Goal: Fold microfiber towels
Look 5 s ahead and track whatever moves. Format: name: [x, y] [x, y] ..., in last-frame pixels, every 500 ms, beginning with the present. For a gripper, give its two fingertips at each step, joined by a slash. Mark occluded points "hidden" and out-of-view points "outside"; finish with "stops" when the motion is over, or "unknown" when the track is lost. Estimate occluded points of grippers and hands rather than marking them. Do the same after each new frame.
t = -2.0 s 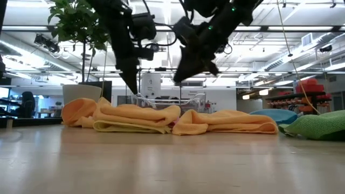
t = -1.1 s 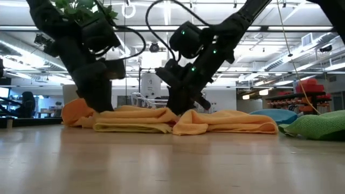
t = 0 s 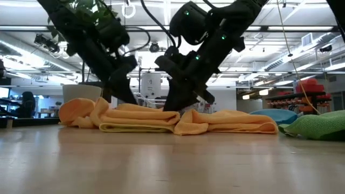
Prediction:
loose orange microfiber towel: [84, 113] [84, 113] [84, 113] [84, 114] [78, 112] [51, 103] [8, 120] [8, 121] stops
folded orange towel: [140, 115] [140, 116] [141, 116] [141, 116] [141, 116] [141, 116] [141, 116] [124, 116] [107, 115] [100, 115] [97, 115]
folded yellow towel: [137, 128] [137, 127] [137, 127] [137, 128] [137, 128] [137, 128] [137, 128] [122, 128] [106, 128] [100, 128] [97, 127]
robot's left gripper: [134, 106]/[134, 106] [125, 120]/[125, 120] [135, 78]/[135, 78] [100, 92]/[97, 92] [97, 117]/[76, 121] [42, 81]/[41, 80] outside stops
robot's right gripper: [163, 112]/[165, 113] [164, 124]/[166, 125] [168, 84]/[169, 86] [190, 49]/[191, 50] [201, 56]/[203, 58] [206, 61]/[207, 62] [161, 105]/[162, 106] [136, 123]/[138, 123] [108, 117]/[110, 117] [146, 103]/[148, 103] [143, 119]/[146, 120]

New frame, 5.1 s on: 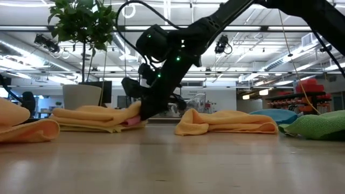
loose orange microfiber towel: [8, 124] [13, 107] [18, 91] [100, 83] [255, 88] [278, 87] [273, 88] [268, 89] [262, 96] [257, 105] [258, 104]
robot's left gripper: outside outside outside outside outside outside outside outside [149, 25]/outside [261, 64]/[276, 59] [273, 125]/[291, 143]
robot's right gripper: [140, 117]/[142, 118] [145, 113]/[147, 113] [217, 74]/[219, 74] [305, 21]/[305, 25] outside/[301, 3] outside outside outside [269, 10]/[269, 11] [257, 24]/[257, 24] [260, 20]/[260, 20]

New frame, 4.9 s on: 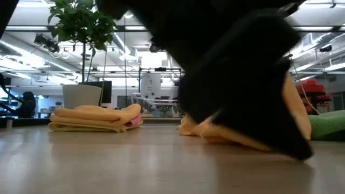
loose orange microfiber towel: [259, 105] [256, 100] [197, 51] [143, 27] [159, 73] [175, 129] [172, 132] [171, 132] [170, 132] [167, 92] [159, 55]
robot's left gripper: [280, 128]/[301, 149] [254, 128]/[254, 128] outside outside outside [23, 103]/[10, 91] [134, 31]/[123, 4] [206, 89]/[189, 91] [195, 131]/[178, 143] [206, 67]/[206, 67] outside
robot's right gripper: [259, 20]/[259, 20] [260, 20]/[260, 20] outside outside [298, 27]/[298, 27] [261, 66]/[262, 66] [248, 86]/[248, 86] [245, 86]/[245, 87] [247, 87]/[247, 87] [248, 84]/[248, 85] outside

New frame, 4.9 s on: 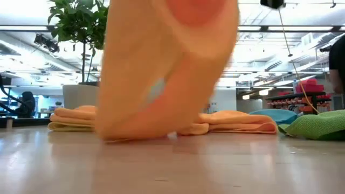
loose orange microfiber towel: [164, 59] [150, 35] [167, 75] [155, 111] [146, 140] [146, 140] [146, 140] [146, 140] [146, 140] [143, 139] [121, 127]
robot's left gripper: outside outside outside outside outside [59, 38]/[27, 20] [48, 59]/[1, 44] [44, 70]/outside [104, 107]/[17, 109] [67, 101]/[46, 101] [10, 50]/[9, 49]
robot's right gripper: outside outside outside [235, 53]/[235, 54] [206, 96]/[206, 97] [202, 94]/[202, 95] [203, 95]/[204, 96] [202, 95]/[203, 96] [203, 96]/[204, 97] [206, 97]/[206, 98] [206, 97]/[207, 98]

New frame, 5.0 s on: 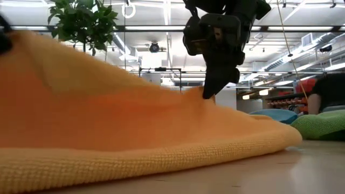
loose orange microfiber towel: [121, 127] [117, 127] [127, 141] [132, 147] stops
robot's left gripper: [10, 50]/[9, 49] outside outside outside outside [35, 73]/outside [24, 122]/outside [52, 116]/[50, 116] outside outside [57, 73]/[35, 46]
robot's right gripper: [206, 97]/[207, 98] [200, 93]/[201, 94] [200, 111]/[201, 112] [189, 94]/[192, 99] [239, 64]/[235, 78] [216, 91]/[219, 98] [229, 130]/[230, 130] [227, 141]/[227, 142] stops

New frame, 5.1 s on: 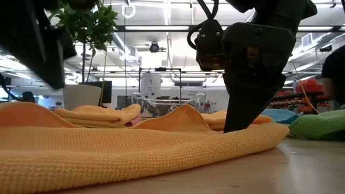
robot's left gripper: [55, 85]/[29, 61] [53, 111]/[34, 104] [29, 124]/[27, 124] [12, 122]/[11, 122] [5, 118]/outside [56, 92]/[9, 77] [45, 138]/outside [49, 138]/outside [48, 139]/outside [30, 146]/outside [27, 148]/outside
robot's right gripper: [228, 143]/[228, 143] [227, 142]/[227, 142] [225, 142]/[225, 142] [225, 142]/[225, 142] [231, 135]/[231, 135] [213, 86]/[211, 87] [216, 124]/[200, 111] [219, 143]/[200, 128] [198, 121]/[196, 118] [183, 112]/[183, 112] [192, 125]/[193, 124]

